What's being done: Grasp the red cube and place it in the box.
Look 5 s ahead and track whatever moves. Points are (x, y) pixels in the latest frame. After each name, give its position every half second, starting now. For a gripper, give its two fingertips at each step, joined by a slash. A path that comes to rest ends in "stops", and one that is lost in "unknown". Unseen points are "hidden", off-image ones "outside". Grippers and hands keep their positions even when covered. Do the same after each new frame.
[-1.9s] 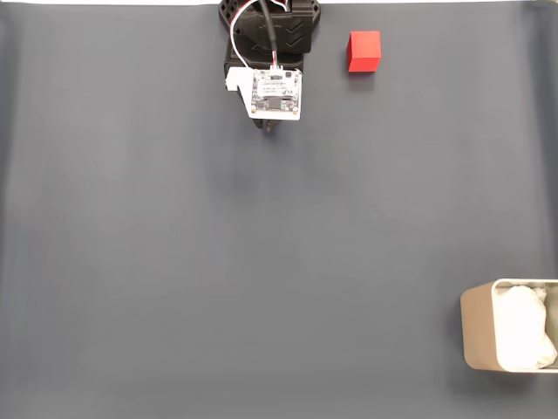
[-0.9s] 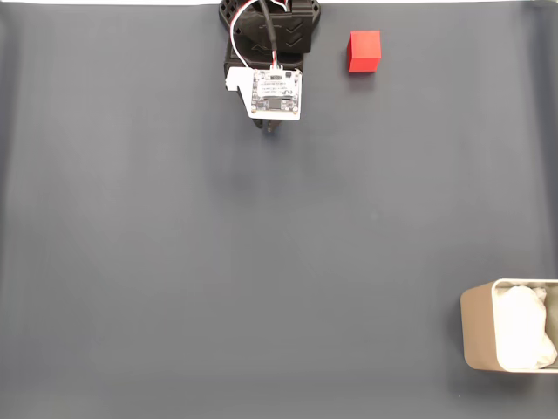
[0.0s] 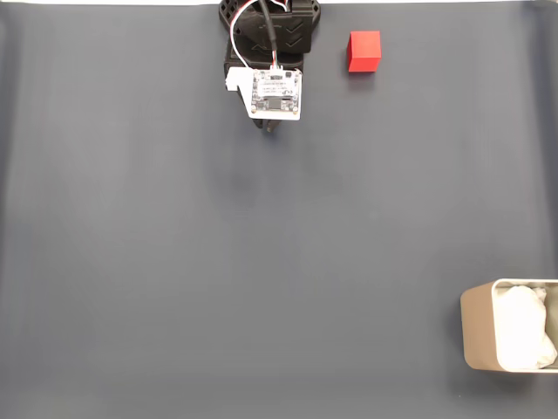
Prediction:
black robot gripper: (261, 127)/(269, 131) (262, 147)/(272, 148) (264, 153)/(277, 156) (266, 160)/(279, 163) (284, 159)/(297, 160) (350, 146)/(363, 142) (388, 116)/(399, 109) (418, 81)/(428, 71) (413, 68)/(419, 48) (397, 60)/(400, 28) (384, 55)/(383, 13)

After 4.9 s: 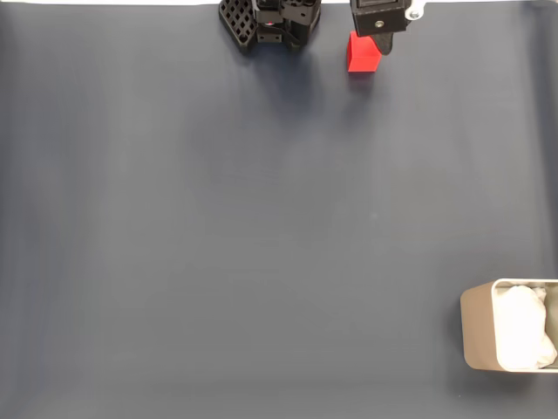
red cube: (364, 51) (364, 51) (364, 51) (364, 51) (364, 51) (364, 51) (365, 51) (366, 51) (375, 53) (397, 56) (418, 75)
black robot gripper: (385, 54)/(385, 12) (380, 60)/(375, 15) (372, 69)/(369, 21) (367, 74)/(364, 25) (362, 77)/(361, 29) (362, 75)/(362, 39) (366, 73)/(364, 38) (370, 72)/(367, 38) (379, 74)/(378, 39) (400, 77)/(402, 43) (420, 96)/(428, 63)

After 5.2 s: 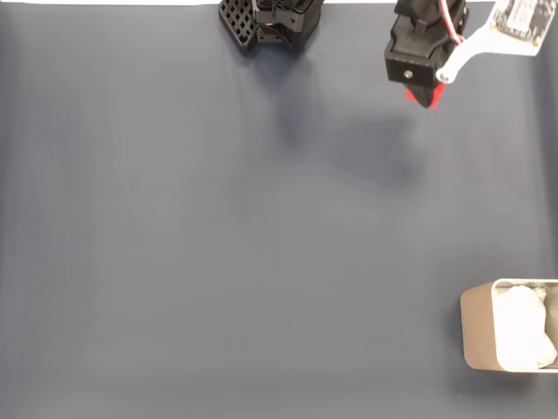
red cube: (426, 86) (448, 133) (471, 185) (498, 233) (519, 263) (536, 289) (546, 314) (542, 331) (539, 333) (539, 333) (544, 331)
black robot gripper: (426, 107)/(439, 74) (442, 156)/(463, 125) (461, 210)/(486, 180) (484, 257)/(512, 227) (504, 287)/(532, 257) (520, 312)/(547, 282) (533, 337)/(556, 307) (528, 353)/(556, 324) (525, 355)/(553, 327) (525, 356)/(553, 327) (530, 354)/(556, 324)

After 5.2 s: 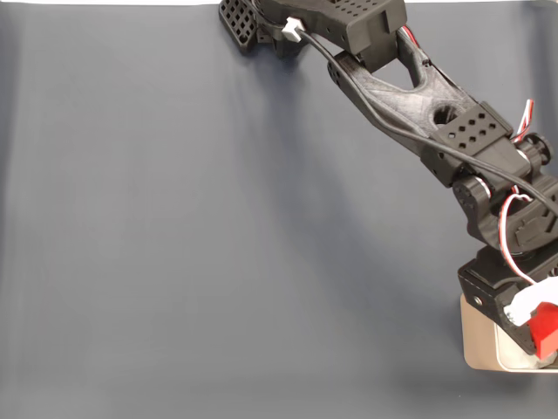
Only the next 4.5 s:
red cube: (546, 331) (520, 320) (514, 318) stops
black robot gripper: (532, 354)/(556, 323) (535, 353)/(556, 312) (535, 353)/(556, 310) (535, 353)/(556, 315) (490, 365)/(510, 343) (375, 347)/(391, 345) (300, 270)/(312, 271) (286, 215)/(297, 217) (272, 160)/(282, 163) (264, 127)/(273, 131)

